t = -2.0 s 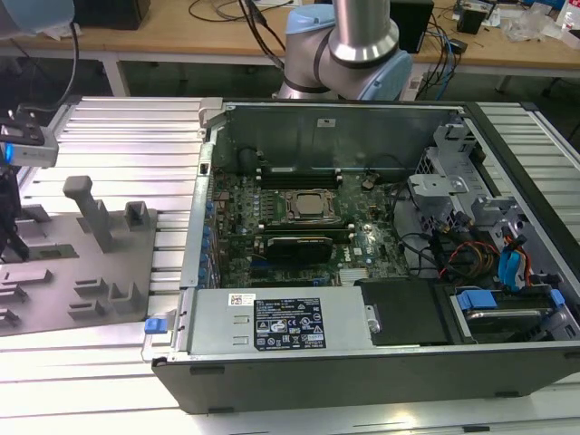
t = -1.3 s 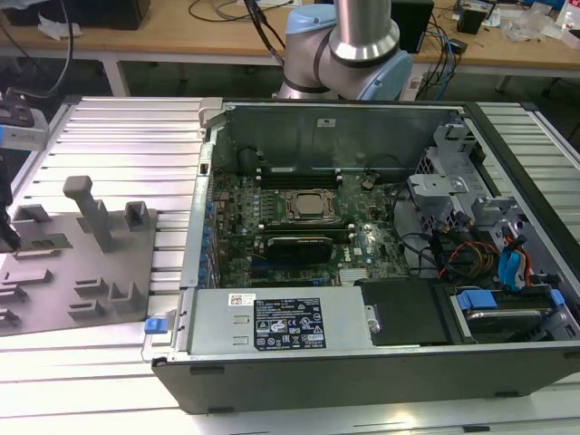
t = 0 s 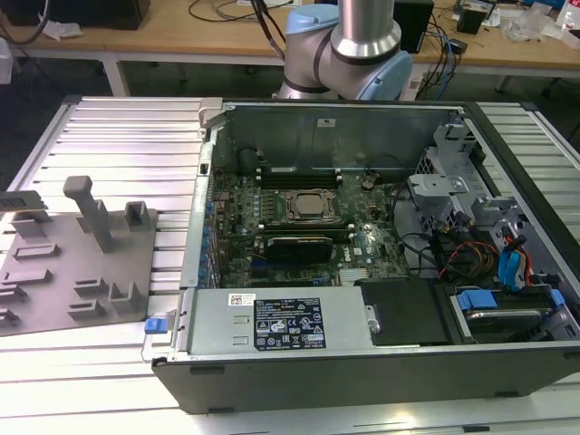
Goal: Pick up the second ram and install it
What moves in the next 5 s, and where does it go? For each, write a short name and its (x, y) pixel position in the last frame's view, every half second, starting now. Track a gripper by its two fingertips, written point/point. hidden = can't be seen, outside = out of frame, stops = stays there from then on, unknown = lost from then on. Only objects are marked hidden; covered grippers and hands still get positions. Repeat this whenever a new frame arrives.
green RAM stick: (0, 202) (0, 195) (0, 190) (6, 191) (17, 191) (30, 191) (48, 191) (67, 191) (87, 191) (113, 191) (135, 191)
gripper: outside outside outside outside (18, 194)/(17, 197) (33, 194)/(31, 197) (48, 193)/(47, 196) (68, 193)/(67, 196) (87, 193)/(86, 196) (119, 192)/(118, 195) (140, 192)/(140, 195)

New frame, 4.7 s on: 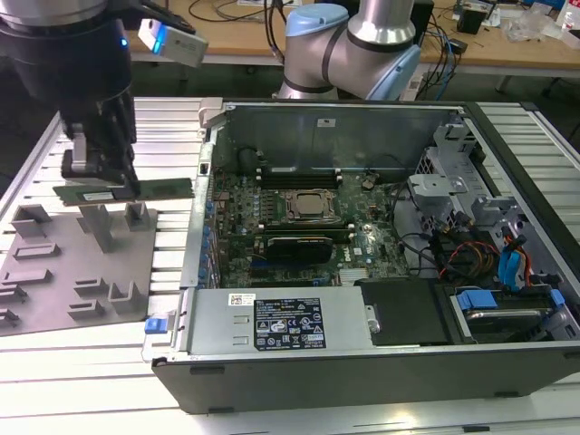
green RAM stick: (123, 191) (143, 191) (167, 191) (194, 191) (219, 191) (245, 191) (268, 191) (275, 192) (288, 193) (303, 194) (320, 192)
gripper: (126, 192)/(125, 195) (146, 192)/(146, 195) (171, 192)/(171, 195) (194, 192)/(193, 195) (216, 192)/(216, 195) (250, 192)/(250, 195) (270, 192)/(270, 195) (275, 192)/(275, 195) (285, 194)/(285, 197) (302, 194)/(303, 196) (320, 191)/(321, 194)

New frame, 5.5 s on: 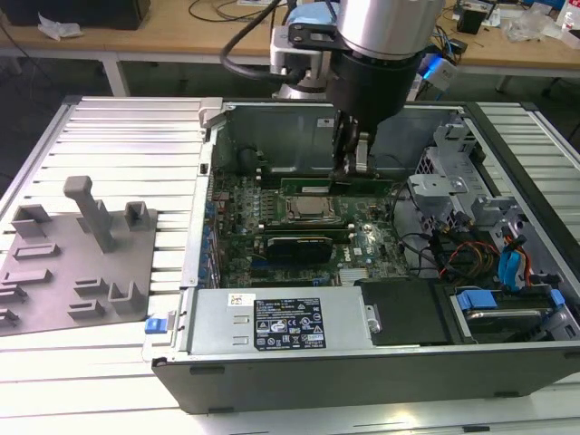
green RAM stick: (336, 188) (343, 187) (350, 187) (349, 189) (348, 189) (348, 189) (342, 194) (335, 200) (326, 205) (318, 209) (311, 214)
gripper: (338, 187)/(338, 189) (349, 185)/(350, 187) (349, 187)/(349, 189) (348, 189)/(348, 192) (348, 190)/(348, 192) (348, 190)/(348, 192) (343, 192)/(343, 194) (336, 200)/(336, 203) (327, 205)/(327, 208) (320, 209)/(320, 211) (310, 214)/(310, 216)

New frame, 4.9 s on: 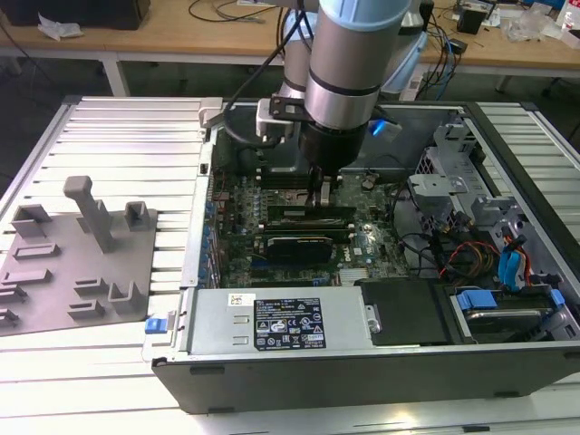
gripper: (311, 214)/(311, 216) (309, 218)/(309, 220) (308, 224)/(308, 226) stops

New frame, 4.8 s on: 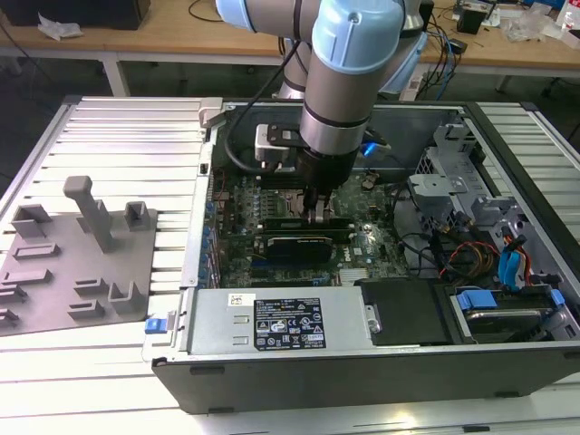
gripper: (307, 226)/(307, 228) (308, 219)/(308, 225) (310, 206)/(310, 206) (312, 194)/(312, 195) (319, 197)/(319, 197) (336, 207)/(336, 207) (341, 215)/(341, 215) (340, 222)/(340, 222) (340, 220)/(340, 220) (303, 220)/(303, 220) (280, 221)/(280, 222)

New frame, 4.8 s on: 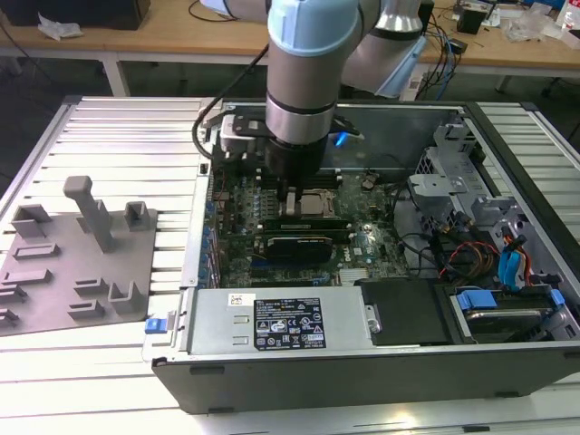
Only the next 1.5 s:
gripper: (286, 221)/(286, 221) (278, 223)/(278, 223) (279, 222)/(279, 223) (306, 220)/(306, 220)

